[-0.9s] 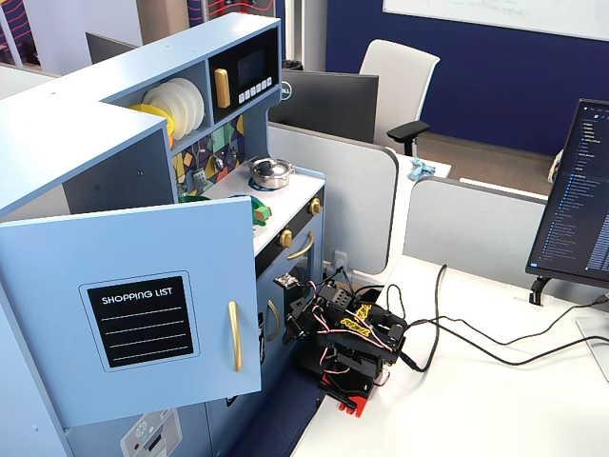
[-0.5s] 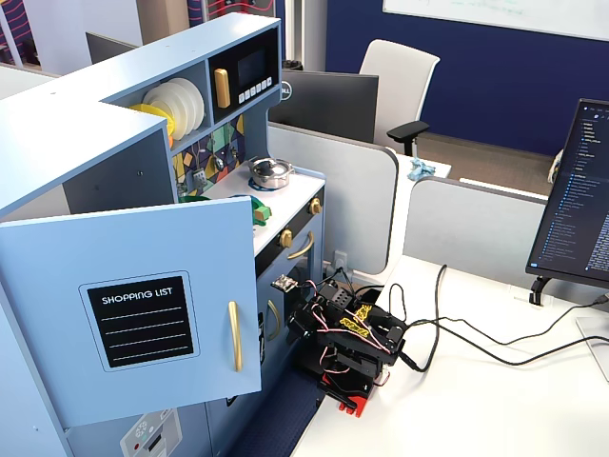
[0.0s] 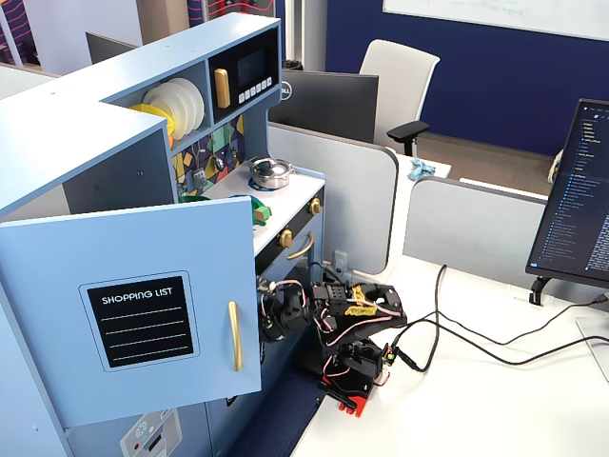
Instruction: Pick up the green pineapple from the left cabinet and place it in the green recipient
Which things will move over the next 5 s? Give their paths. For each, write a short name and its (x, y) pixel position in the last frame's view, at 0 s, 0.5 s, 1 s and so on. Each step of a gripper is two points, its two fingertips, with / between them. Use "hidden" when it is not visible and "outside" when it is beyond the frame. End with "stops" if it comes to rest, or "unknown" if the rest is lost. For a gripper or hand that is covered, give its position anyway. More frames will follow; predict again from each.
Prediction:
black robot gripper: (240, 340)/(244, 344) (214, 319)/(215, 326) (192, 304)/(190, 325) (179, 299)/(176, 327) (166, 300)/(163, 328) (155, 304)/(152, 328) (153, 308)/(151, 324) (184, 293)/(182, 309) (224, 226)/(215, 239) (218, 184)/(204, 194) (225, 205)/(211, 219)

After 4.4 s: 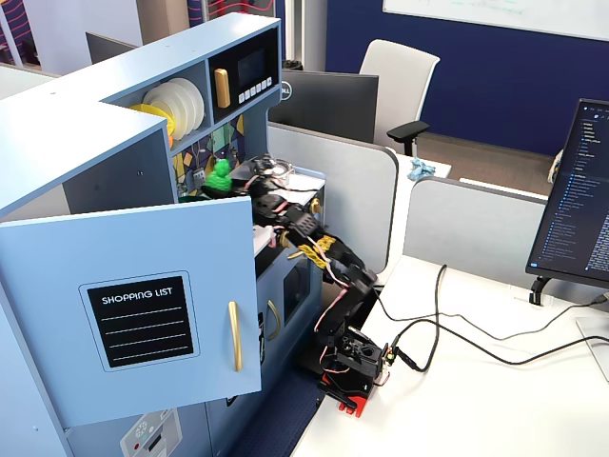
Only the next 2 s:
black robot gripper: (216, 180)/(203, 189) (224, 201)/(209, 214) (231, 221)/(216, 238) (239, 242)/(223, 263) (260, 312)/(270, 321)

